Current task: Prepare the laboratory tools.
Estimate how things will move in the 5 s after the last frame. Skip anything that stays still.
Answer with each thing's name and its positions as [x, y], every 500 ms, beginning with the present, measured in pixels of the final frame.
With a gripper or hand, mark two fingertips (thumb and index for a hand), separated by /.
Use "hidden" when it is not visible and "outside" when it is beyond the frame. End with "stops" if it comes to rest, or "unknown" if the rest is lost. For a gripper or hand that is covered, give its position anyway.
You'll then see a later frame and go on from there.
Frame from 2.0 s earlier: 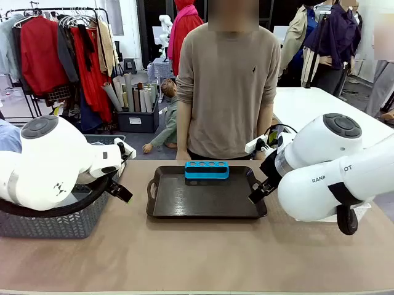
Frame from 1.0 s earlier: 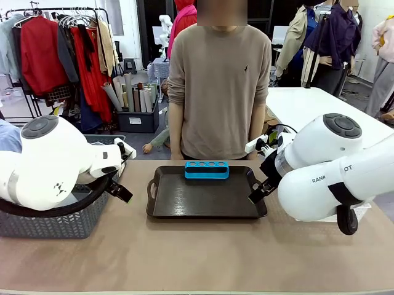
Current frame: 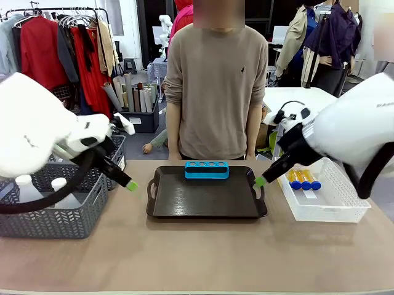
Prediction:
blue-capped tube of yellow liquid: [311, 179] [311, 179] [311, 179] [311, 179] [311, 179] [311, 179] [311, 179] [311, 180] [312, 180] [315, 179] [303, 165]
human hand on the right: [245, 166]/[249, 174] [243, 165]/[247, 173] [243, 164]/[246, 172] [245, 165]/[249, 173] [249, 166]/[252, 174] [254, 165]/[258, 173] [259, 165]/[264, 172] [282, 171]/[289, 177] [309, 179]/[319, 184] [316, 180]/[327, 185] [304, 165]/[314, 168]
robot's left gripper: [132, 187]/[118, 174] [117, 168]/[104, 157] [119, 167]/[107, 156] [103, 128]/[93, 117] [85, 100]/[74, 87] [81, 95]/[70, 84] [80, 95]/[69, 84] [81, 95]/[69, 84] [81, 95]/[69, 84] [81, 97]/[69, 86] [66, 99]/[48, 86]
robot's right gripper: [268, 166]/[253, 176] [282, 150]/[267, 158] [281, 148]/[266, 156] [296, 119]/[287, 124] [317, 84]/[311, 85] [318, 73]/[311, 74] [315, 64]/[308, 67] stops

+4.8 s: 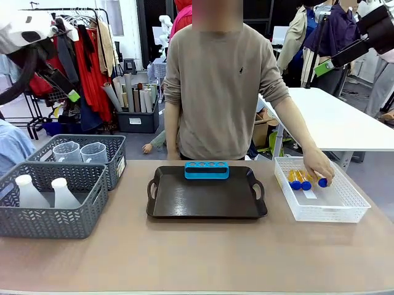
blue-capped tube of yellow liquid: [316, 178] [283, 144] [249, 111] [215, 77] hidden hidden hidden hidden [211, 28] [211, 68] [220, 125]
clear plastic measuring cup: [67, 157] [67, 157] [67, 157] [67, 157] [67, 157] [67, 157] [67, 157] [67, 157] [66, 157] [65, 155] [65, 132]
human hand on the right: [316, 181]/[329, 185] [284, 142]/[291, 143] [252, 104]/[254, 101] [220, 66]/[217, 59] outside outside outside outside [215, 16]/[211, 5] [216, 58]/[211, 49] [223, 118]/[218, 112]
robot's left gripper: [75, 99]/[58, 86] [65, 111]/[46, 101] [68, 114]/[49, 104] [62, 125]/[40, 118] [68, 139]/[45, 137] [68, 151]/[45, 151] [68, 161]/[46, 160] [67, 165]/[48, 164] [61, 167]/[53, 166] [58, 166]/[55, 166] [57, 143]/[53, 142]

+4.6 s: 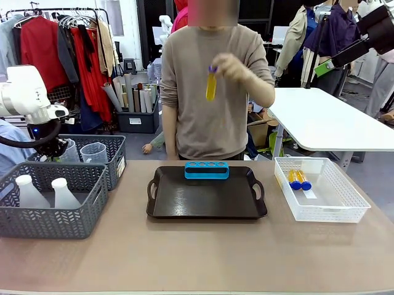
blue-capped tube of yellow liquid: [211, 83] [222, 136] [222, 155] [222, 163] stops
blue-capped tube of orange liquid: [302, 180] [302, 180] [302, 180] [302, 180] [302, 180] [302, 180] [303, 180] [306, 173] [307, 148] [263, 90] [219, 36]
clear plastic measuring cup: [65, 154] [65, 127] [64, 95] [63, 79] [64, 75] [89, 75] [130, 80] [167, 107] [176, 122] [186, 134] [206, 157]
human hand on the left: [179, 168]/[175, 176] [180, 167]/[175, 175] [182, 166]/[178, 174] [184, 165]/[180, 173] [186, 164]/[182, 172] [187, 163]/[183, 171] [186, 162]/[182, 170] [181, 162]/[176, 170] stops
human hand on the right: [216, 74]/[211, 66] [225, 129]/[220, 124] [224, 145]/[219, 143] [238, 146]/[227, 142] [269, 145]/[269, 144] [292, 160]/[301, 163] [302, 179]/[312, 182] [304, 174]/[313, 179] [305, 145]/[315, 143] [266, 83]/[266, 75] [221, 26]/[219, 15]
robot's left gripper: [58, 165]/[55, 165] [55, 132]/[52, 132] [47, 95]/[44, 94] [39, 78]/[37, 77] [40, 79]/[38, 78] [58, 69]/[57, 67] [107, 79]/[107, 77] [149, 114]/[150, 112] [156, 124]/[157, 122] [160, 129]/[161, 127] [188, 155]/[189, 153]

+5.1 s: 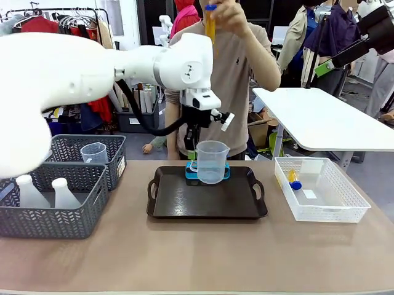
blue-capped tube of orange liquid: [211, 25] hidden hidden hidden hidden hidden hidden [210, 58] [211, 101] [213, 145] [213, 161]
clear plastic measuring cup: [211, 162] [221, 172] [231, 182] stops
human hand on the right: [212, 15]/[210, 3] outside outside outside outside outside outside [212, 49]/[211, 41] [214, 93]/[211, 87] [217, 137]/[211, 133] [217, 153]/[212, 153]
robot's left gripper: [192, 159]/[193, 157] [202, 169]/[204, 168] [214, 180]/[216, 178] [217, 181]/[219, 179] [216, 183]/[219, 177] [214, 179]/[221, 168] [212, 176]/[220, 164] [212, 177]/[220, 164] [201, 145]/[205, 132] [172, 112]/[166, 96] [126, 113]/[112, 96]

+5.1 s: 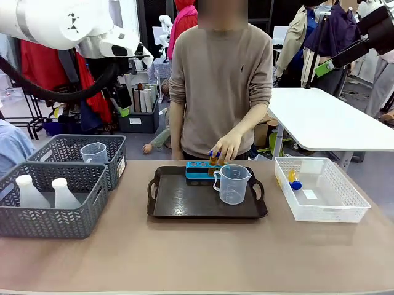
blue-capped tube of yellow liquid: [294, 179] [294, 179] [294, 179] [294, 179] [294, 179] [294, 179] [294, 179] [294, 180] [299, 179] [262, 126] [229, 76]
white conical flask: [32, 197] [32, 197] [32, 197] [32, 197] [32, 197] [32, 197] [32, 197] [32, 197] [32, 197] [32, 197] [30, 189]
human hand on the right: [217, 154]/[212, 155] [252, 138]/[259, 146] [255, 158]/[260, 165] [259, 163]/[263, 170] [256, 160]/[261, 167] [258, 147]/[262, 152] [293, 167]/[304, 172] [291, 176]/[302, 181] [294, 179]/[305, 186] [263, 123]/[264, 119] [232, 72]/[230, 59]
robot's left gripper: [125, 114]/[110, 98] [129, 113]/[115, 96] [90, 115]/[71, 103] [44, 144]/[19, 137] [41, 158]/[15, 153] [39, 159]/[13, 154] [29, 171]/[4, 168] [33, 180]/[9, 178] [34, 187]/[11, 185] [30, 189]/[19, 188] [29, 186]/[18, 184]

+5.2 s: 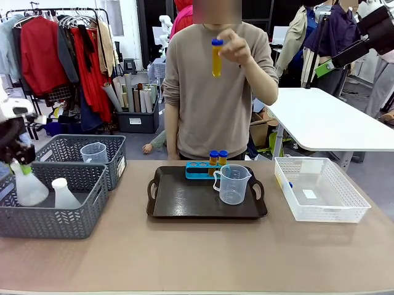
blue-capped tube of yellow liquid: [217, 58] [211, 29] hidden hidden hidden [204, 39] [204, 74] [203, 118] [203, 161] stops
white conical flask: [28, 184] [28, 133] [46, 100] [70, 94] [97, 99] [124, 103] [127, 104] [123, 103] [120, 102] stops
human hand on the right: [220, 52]/[218, 37] [215, 22]/[212, 6] outside outside outside [207, 27]/[202, 16] [207, 63]/[202, 55] [207, 107]/[201, 104] [207, 152]/[201, 152] [230, 155]/[229, 157] [254, 158]/[258, 161]
robot's left gripper: [26, 174]/[15, 172] [20, 120]/[10, 118] [45, 81]/[36, 77] [55, 77]/[47, 73] [73, 81]/[66, 76] [121, 91]/[115, 86] [130, 96]/[124, 91] [116, 89]/[110, 84] stops

